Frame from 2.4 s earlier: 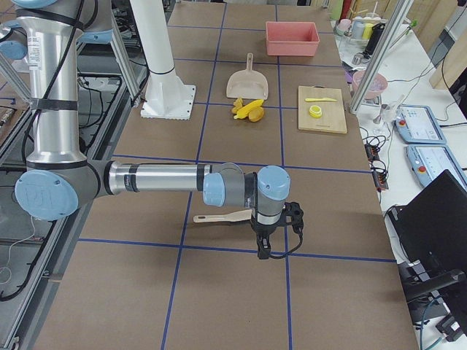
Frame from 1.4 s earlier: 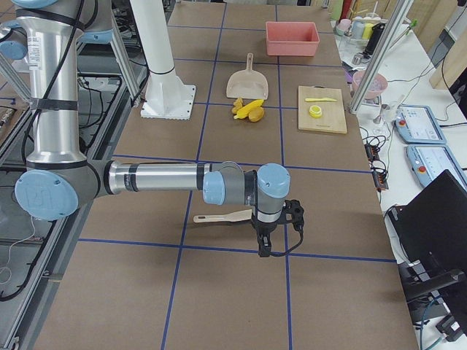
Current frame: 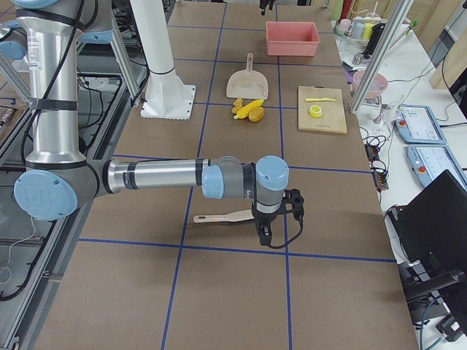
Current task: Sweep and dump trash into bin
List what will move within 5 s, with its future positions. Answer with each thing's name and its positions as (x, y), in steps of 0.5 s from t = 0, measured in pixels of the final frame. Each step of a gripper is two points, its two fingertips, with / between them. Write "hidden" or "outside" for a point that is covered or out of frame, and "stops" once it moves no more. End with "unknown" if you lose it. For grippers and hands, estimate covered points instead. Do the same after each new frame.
beige hand brush: (232, 217) (232, 217) (232, 217) (232, 217) (232, 217) (232, 217) (232, 217) (234, 209) (238, 188) (242, 167) (240, 150)
robot's left gripper: (270, 14)/(263, 19) (274, 31)/(263, 34) (275, 36)/(262, 38) (269, 47)/(255, 47) (268, 50)/(252, 49) (267, 50)/(251, 49) (266, 55)/(250, 54) (262, 61)/(247, 61) (259, 67)/(244, 67) (256, 70)/(241, 70) (254, 73)/(240, 72)
robot's right gripper: (260, 215)/(263, 240) (252, 193)/(252, 216) (226, 196)/(225, 218) (210, 209)/(208, 231) (208, 211)/(208, 233) (207, 210)/(208, 231) (206, 213)/(207, 231) (206, 218)/(207, 225) (210, 203)/(211, 209) (217, 167)/(217, 172) (221, 136)/(221, 140)

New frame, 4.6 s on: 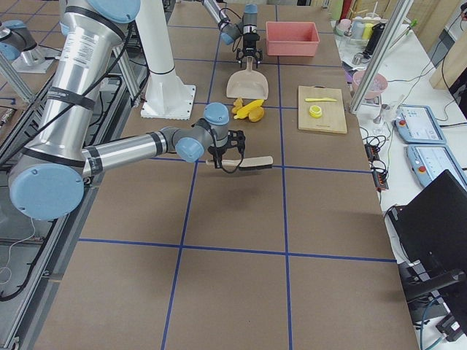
beige hand brush: (243, 163) (239, 147) (235, 130) (232, 116) (234, 110) (235, 104) (241, 103) (247, 103) (253, 107) (259, 115) (261, 115)
yellow toy corn cob: (249, 109) (249, 108) (249, 108) (250, 106) (252, 102) (253, 97) stops
brown toy potato: (256, 114) (256, 113) (257, 113) (257, 113) (260, 110) (262, 108) (267, 111) (272, 114) (275, 116) (276, 115) (273, 110)
robot's right gripper: (217, 162)/(218, 167) (222, 130)/(222, 134) (217, 117)/(217, 120) (209, 114)/(209, 117) (211, 109)/(211, 112) (213, 100)/(213, 104) (216, 97)/(217, 100) (226, 99)/(227, 103) (228, 103)/(229, 107) (238, 116)/(240, 119) (242, 122)/(244, 125)

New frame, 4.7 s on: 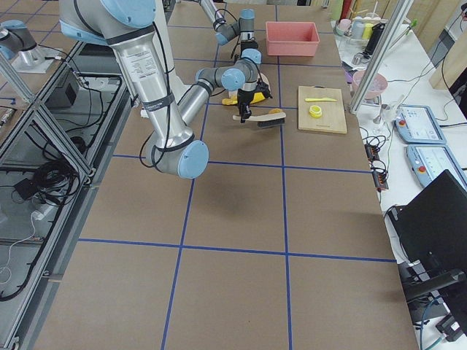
beige hand brush: (262, 119) (260, 112) (258, 106) (257, 101) (257, 96) (253, 93) (241, 97) (229, 100) (220, 102) (221, 99) (225, 95)
yellow toy corn cob: (253, 96) (254, 96) (253, 96) (249, 96) (246, 95) (244, 95) (244, 94) (244, 93) stops
brown toy potato: (276, 114) (271, 107) (266, 101) (264, 96) (261, 92) stops
robot's right gripper: (240, 119)/(242, 123) (242, 119)/(244, 122) (235, 108)/(237, 112) (230, 101)/(232, 104) (230, 95)/(232, 98) (238, 93)/(240, 96) (226, 97)/(227, 100) (208, 96)/(208, 99) (196, 92)/(196, 96) (195, 90)/(195, 94) (202, 88)/(201, 92)

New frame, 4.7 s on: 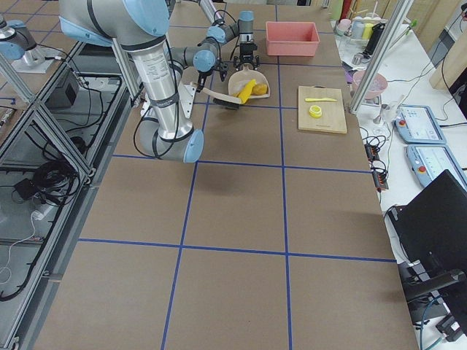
beige hand brush: (221, 98) (228, 92) (236, 87) (235, 87) (226, 92) (217, 98) (217, 96) (220, 92) (225, 86) (230, 80) (220, 87)
robot's right gripper: (198, 89)/(197, 92) (205, 86)/(205, 89) (212, 81)/(212, 85) (218, 79)/(218, 82) (209, 85)/(208, 88) (194, 88)/(193, 92) (192, 86)/(191, 89) (196, 85)/(195, 88) (205, 78)/(204, 81) (213, 68)/(212, 72) (212, 69)/(211, 72)

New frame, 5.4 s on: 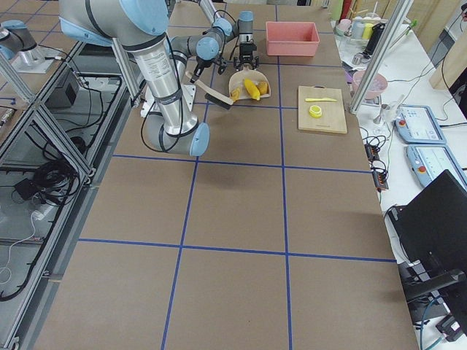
beige hand brush: (212, 92) (214, 90) (216, 88) (218, 85) (220, 86) (222, 87) (225, 88) (229, 89) (233, 91) (237, 87) (242, 81)
toy ginger root: (234, 96) (236, 97) (239, 98) (241, 99) (243, 98) (244, 98) (246, 97) stops
robot's right gripper: (194, 80)/(192, 83) (191, 77)/(190, 80) (201, 66)/(200, 69) (199, 69)/(198, 72) (196, 81)/(195, 84) (198, 78)/(197, 81) (206, 74)/(205, 77) (216, 64)/(215, 67) (216, 73)/(214, 76) (217, 81)/(216, 83) (219, 73)/(217, 76)

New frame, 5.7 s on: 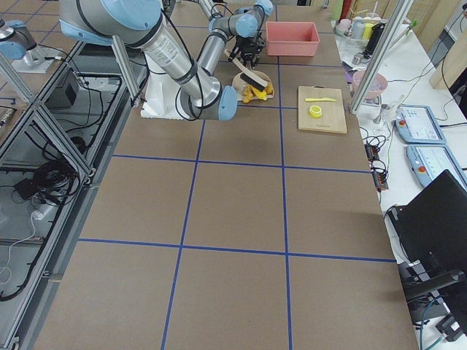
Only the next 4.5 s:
beige hand brush: (248, 73) (255, 95) (263, 117) (261, 146) (256, 177) (252, 202) (248, 212) (245, 214) (242, 215) (239, 215)
beige dustpan: (252, 83) (251, 81) (250, 80) (261, 69) (275, 56) (288, 44) (297, 36) (296, 31) (295, 26) (293, 21)
yellow toy corn cob: (258, 90) (258, 89) (258, 88) (266, 78) (275, 65) (285, 52) (298, 42) (299, 32) (299, 23) (298, 15)
brown toy potato: (266, 87) (265, 86) (264, 84) (271, 72) (281, 58) (290, 45) (298, 35) hidden hidden hidden
toy ginger root: (248, 95) (249, 93) (249, 91) (258, 82) (268, 71) (279, 61) (295, 50) hidden hidden hidden
robot's left gripper: (251, 76)/(246, 76) (251, 75)/(245, 75) (250, 73)/(245, 73) (255, 63)/(249, 64) (272, 47)/(267, 50) (277, 42)/(272, 45) (283, 36)/(279, 39) (285, 31)/(283, 34) (281, 31)/(280, 33) (276, 27)/(278, 27)
robot's right gripper: (232, 58)/(230, 61) (236, 71)/(234, 74) (239, 105)/(238, 108) (239, 138)/(240, 142) (237, 173)/(238, 178) (221, 198)/(221, 203) (215, 208)/(215, 214) (217, 209)/(217, 216) (213, 208)/(213, 214) (211, 210)/(211, 216)

